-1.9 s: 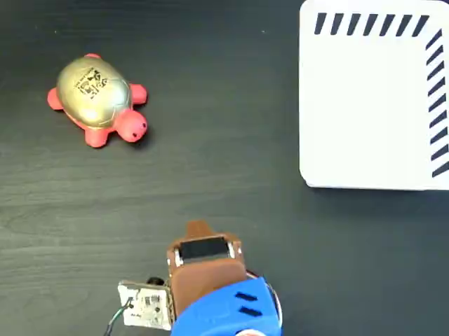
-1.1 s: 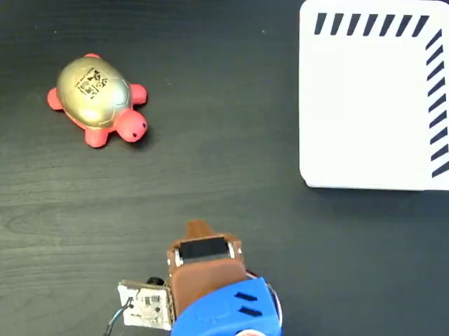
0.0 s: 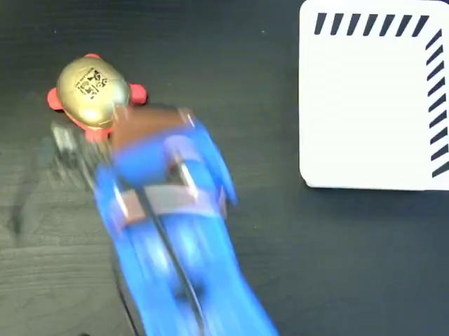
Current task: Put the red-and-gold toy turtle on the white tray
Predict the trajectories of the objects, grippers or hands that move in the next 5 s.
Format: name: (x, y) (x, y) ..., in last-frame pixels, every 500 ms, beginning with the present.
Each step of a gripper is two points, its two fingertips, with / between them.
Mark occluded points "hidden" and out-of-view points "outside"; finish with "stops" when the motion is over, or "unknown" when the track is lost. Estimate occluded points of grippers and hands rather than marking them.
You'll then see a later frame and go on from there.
robot gripper: (154, 141)/(152, 133) (106, 81)/(104, 70) (68, 70)/(72, 53) (68, 77)/(84, 53) (74, 89)/(97, 54) (73, 95)/(106, 55) (72, 99)/(114, 55) (72, 104)/(122, 55) (73, 108)/(126, 56) (73, 109)/(123, 58) (72, 111)/(120, 60)

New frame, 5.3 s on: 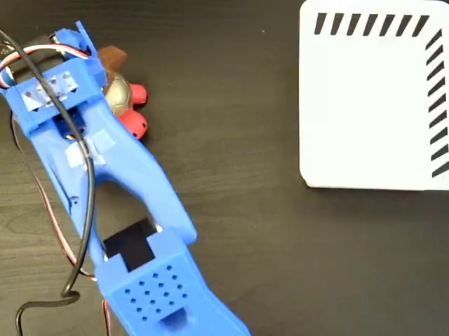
red-and-gold toy turtle: (98, 99) (97, 98) (96, 98) (95, 94) (94, 89) (92, 84) (127, 73) (271, 31) (364, 64) (381, 91) (379, 95)
robot gripper: (72, 112)/(119, 62) (73, 111)/(115, 67) (75, 111)/(112, 72) (74, 108)/(109, 70) (71, 103)/(107, 64) (69, 98)/(104, 57) (107, 87)/(137, 43) (257, 52)/(275, 7) (353, 87)/(370, 36) (374, 113)/(387, 63) (376, 118)/(388, 65)

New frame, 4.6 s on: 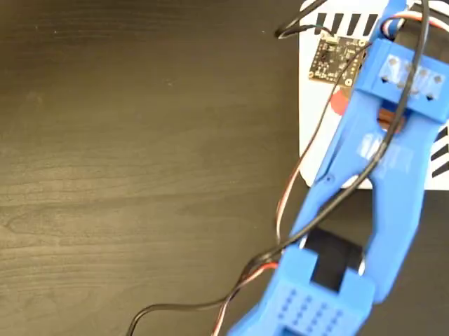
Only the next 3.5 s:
red-and-gold toy turtle: (382, 97) (378, 95) (374, 93) (370, 91) stops
robot gripper: (376, 118)/(388, 69) (376, 118)/(388, 65) (375, 117)/(387, 61) (375, 116)/(387, 56) (353, 63)/(366, 16) (234, 54)/(237, 33) (195, 158)/(193, 151) (201, 219)/(200, 213)

